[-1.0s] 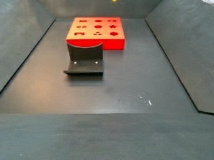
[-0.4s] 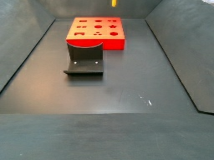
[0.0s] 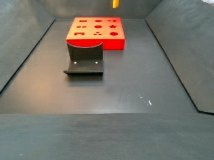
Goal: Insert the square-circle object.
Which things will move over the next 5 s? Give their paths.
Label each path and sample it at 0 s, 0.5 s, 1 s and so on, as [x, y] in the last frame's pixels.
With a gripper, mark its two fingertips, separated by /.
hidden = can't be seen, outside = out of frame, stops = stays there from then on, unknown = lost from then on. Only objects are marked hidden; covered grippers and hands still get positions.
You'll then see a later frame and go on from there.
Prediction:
yellow two-pronged square-circle peg: [115, 3] [114, 4] [114, 5] [114, 6] [113, 6] [112, 7] [111, 8] [112, 10] [112, 12] [110, 13] [110, 13]
red board with shaped holes: [96, 33] [96, 33] [96, 33] [96, 33] [96, 33] [96, 33] [96, 33] [96, 34] [96, 34] [93, 34] [92, 34]
robot gripper: outside outside outside outside outside outside outside outside [112, 3]/[112, 1] [110, 6]/[110, 4] [110, 7]/[110, 5]

